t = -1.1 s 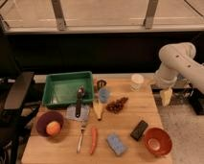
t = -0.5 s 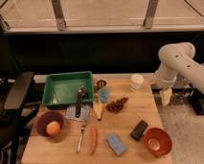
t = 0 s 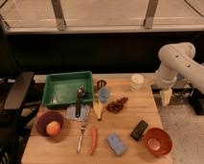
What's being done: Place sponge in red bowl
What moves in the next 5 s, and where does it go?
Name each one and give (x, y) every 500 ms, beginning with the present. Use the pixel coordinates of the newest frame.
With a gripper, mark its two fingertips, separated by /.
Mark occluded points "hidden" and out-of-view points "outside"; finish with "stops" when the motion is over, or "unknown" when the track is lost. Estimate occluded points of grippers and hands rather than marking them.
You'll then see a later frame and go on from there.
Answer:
blue sponge: (117, 145) (117, 145) (117, 145) (117, 145) (117, 145) (117, 145) (117, 145) (117, 145) (117, 145) (116, 142) (122, 136)
robot's right gripper: (163, 105)/(148, 88) (163, 106)/(148, 88) (163, 106)/(148, 88) (157, 110)/(137, 94) (141, 119)/(117, 109) (136, 125)/(111, 120) (129, 125)/(104, 123) (121, 133)/(98, 131) (123, 142)/(101, 139) (119, 147)/(107, 145) (118, 138)/(117, 138)

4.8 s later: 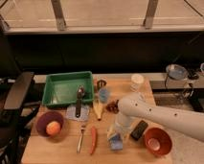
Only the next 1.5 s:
blue sponge: (116, 140) (130, 130) (151, 134) (161, 150)
robot's right gripper: (117, 143)/(113, 142) (128, 131)/(126, 130) (151, 135)/(148, 133) (168, 157)/(152, 143)

